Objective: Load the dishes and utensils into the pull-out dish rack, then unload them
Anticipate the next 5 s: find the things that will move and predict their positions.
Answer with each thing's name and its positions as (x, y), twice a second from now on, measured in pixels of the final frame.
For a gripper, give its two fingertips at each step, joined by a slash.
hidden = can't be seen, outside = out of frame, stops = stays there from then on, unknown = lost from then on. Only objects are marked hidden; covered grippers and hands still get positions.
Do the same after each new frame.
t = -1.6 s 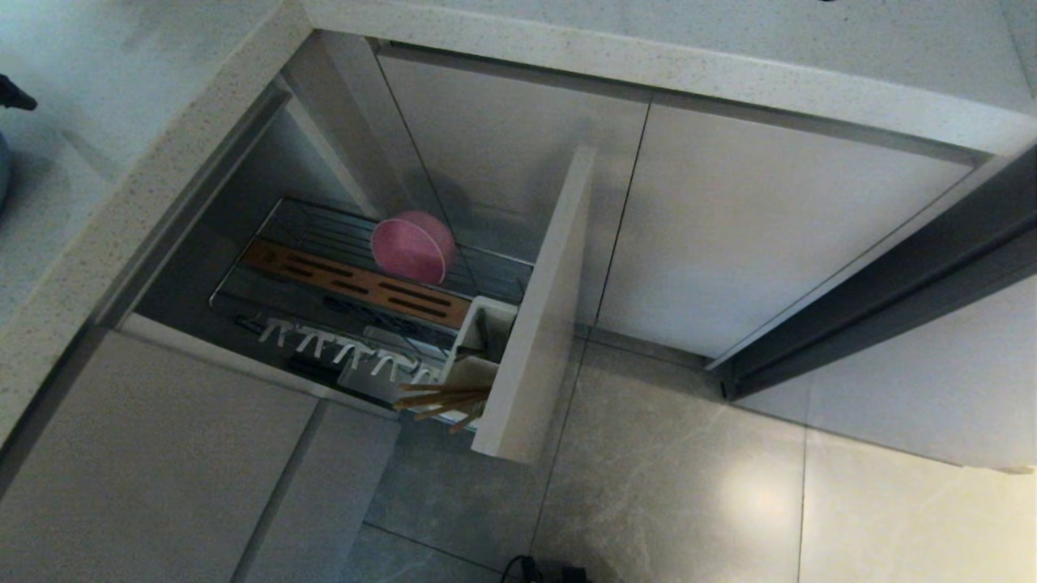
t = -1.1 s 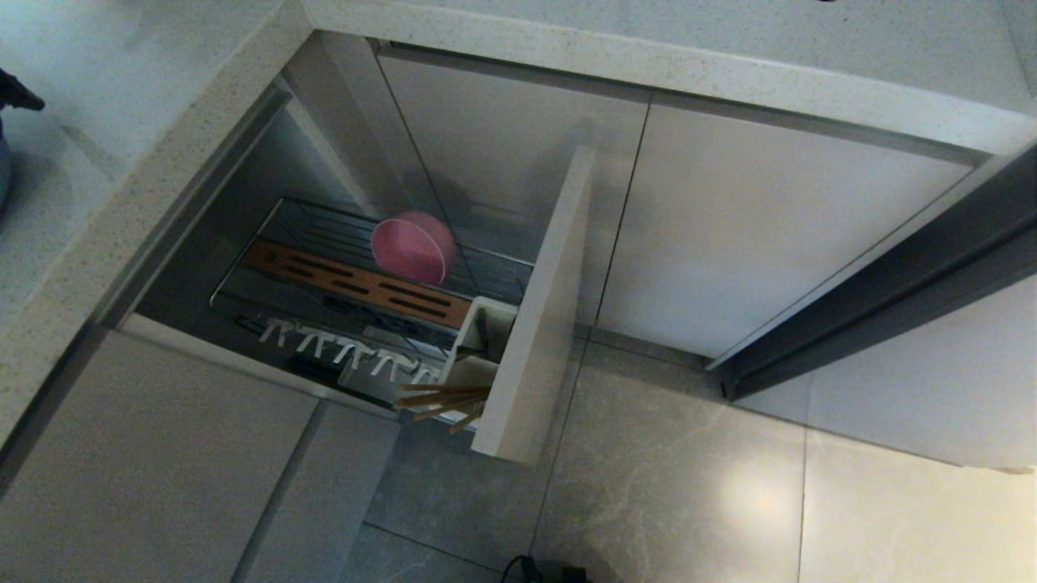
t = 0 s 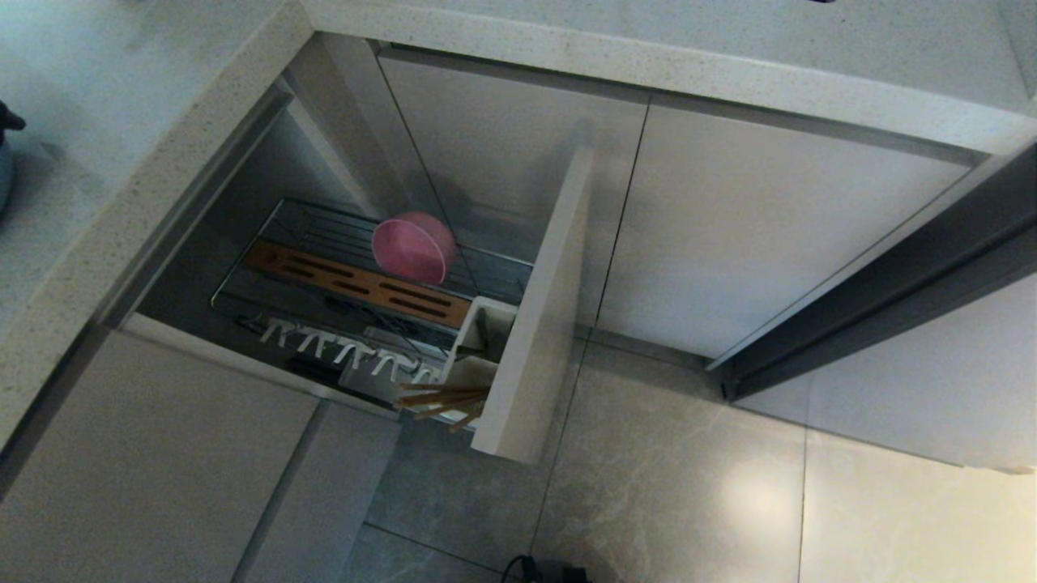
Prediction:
blue plate: (2, 170) hidden hidden hidden hidden hidden hidden hidden (16, 105) (43, 142) (70, 127)
robot's left gripper: outside/(15, 130) outside outside outside outside stops

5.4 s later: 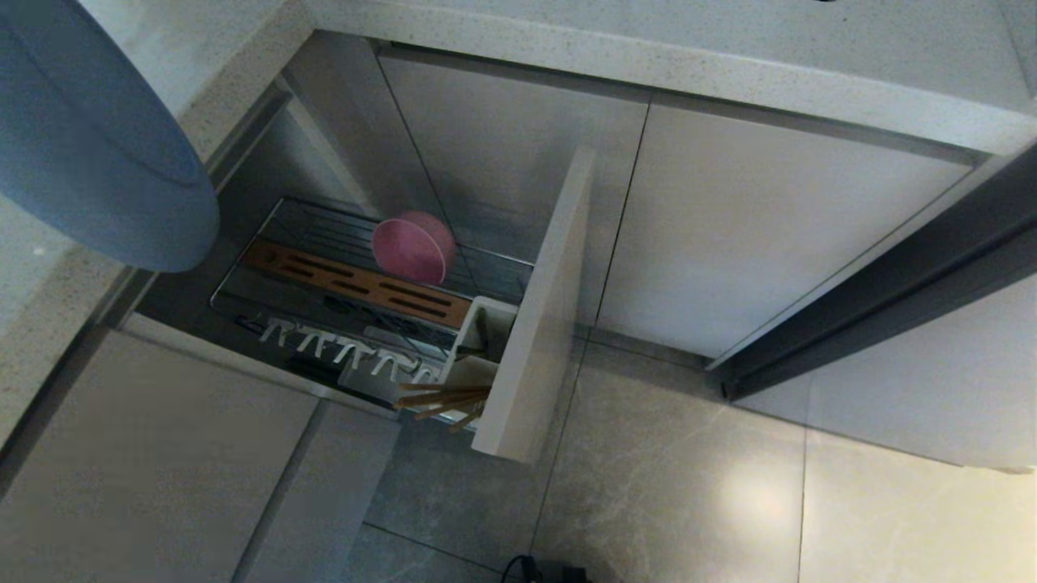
blue plate: (75, 110) (75, 110) (75, 110) (81, 112) (108, 123) (168, 140) (262, 179) (321, 206) (352, 228) (380, 251) (384, 263)
robot's left gripper: outside outside outside outside outside outside (214, 62)/(213, 59) (262, 80)/(261, 76) (315, 129)/(315, 127) (347, 158)/(347, 156) (351, 176)/(351, 174)

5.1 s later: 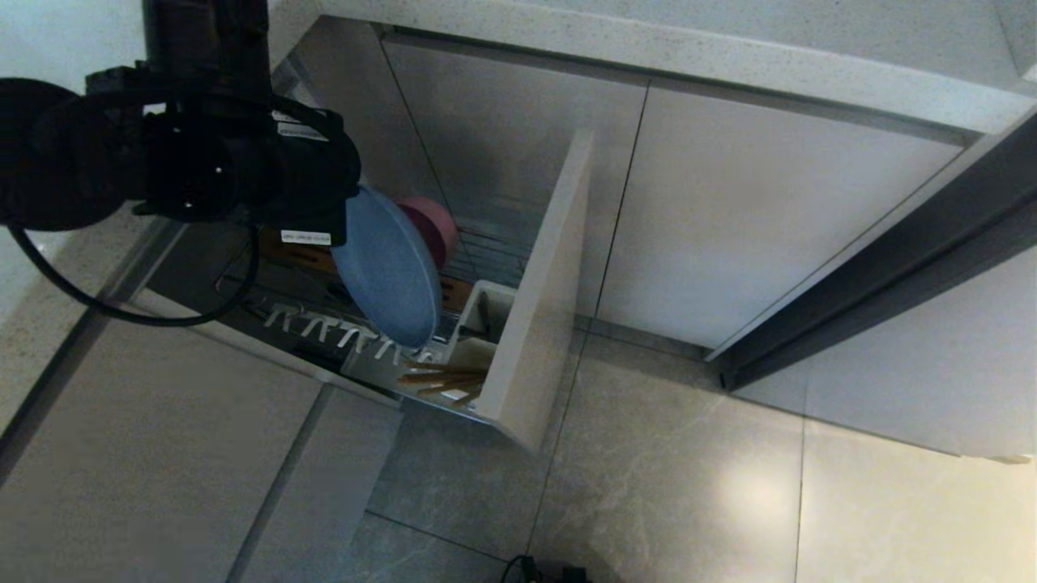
blue plate: (384, 264) (386, 275) (380, 261) (385, 246) (387, 246) (385, 251) (382, 256) (386, 264) (394, 276) (409, 290) (414, 294)
pull-out dish rack: (416, 300) (416, 300) (416, 300) (416, 300) (416, 300) (416, 300) (416, 300) (424, 301) (437, 303) (454, 302) (455, 299)
robot's left gripper: (352, 178)/(352, 176) (358, 189)/(358, 187) (349, 176)/(349, 173) (351, 161)/(351, 159) (358, 158)/(357, 156) (359, 175)/(359, 173) (361, 190)/(361, 188) (366, 204)/(366, 202) (370, 230)/(370, 228) (377, 241)/(378, 239) (383, 245)/(383, 243)

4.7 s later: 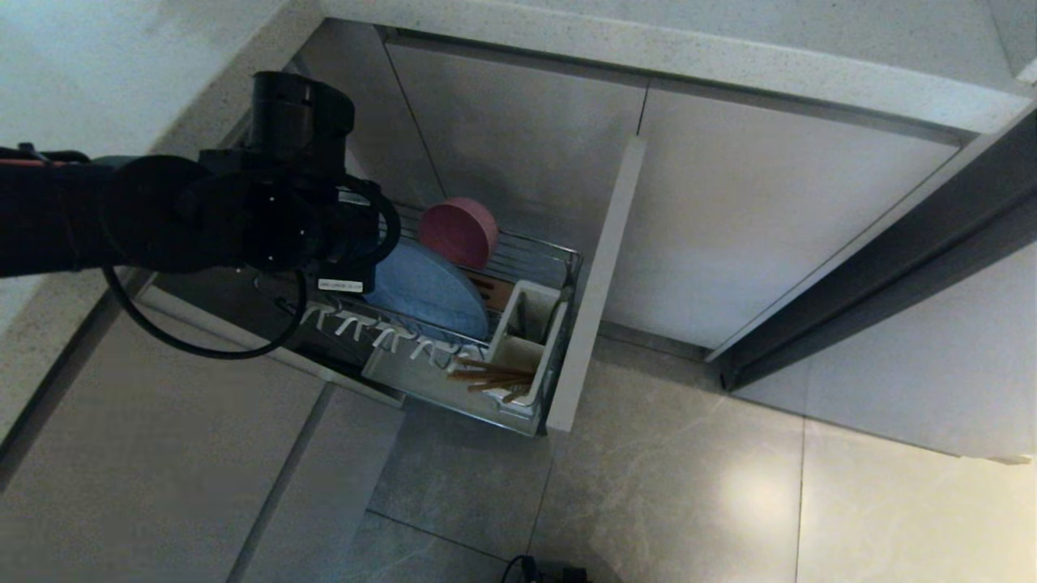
robot's left gripper: (380, 242)/(381, 240) (384, 246)/(384, 244) (383, 246)/(383, 244) (381, 242)/(381, 241) (376, 259)/(383, 219) (371, 267)/(384, 197) (364, 264)/(381, 181) (338, 247)/(358, 151) (309, 214)/(347, 110) (261, 109)/(335, 12) outside

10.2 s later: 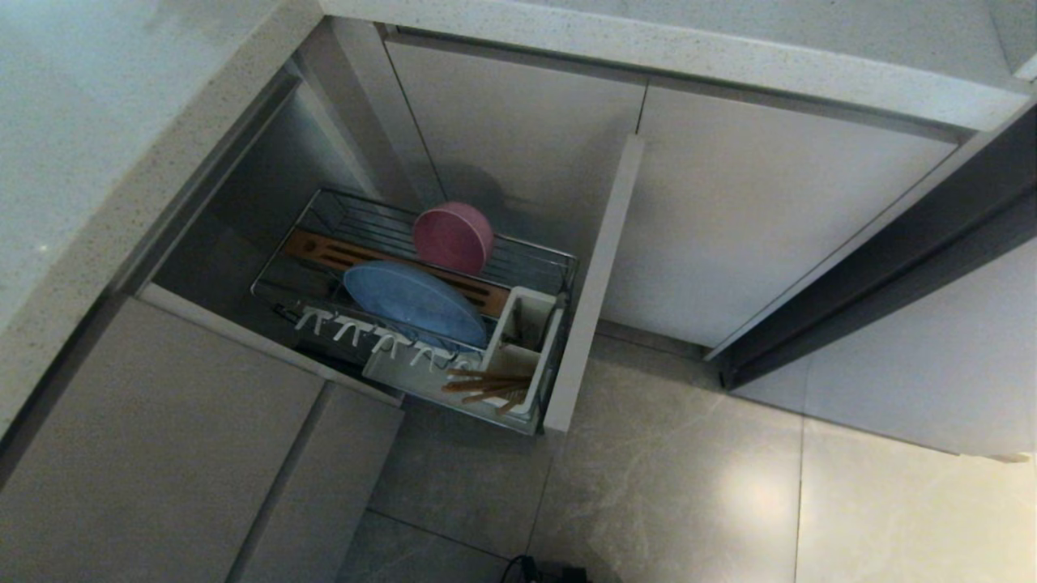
robot's left gripper: outside outside outside outside outside (119, 167)/(121, 167) (265, 164)/(267, 163) (359, 260)/(362, 259) (370, 278)/(391, 266) (353, 287)/(416, 251) (364, 296)/(435, 251)

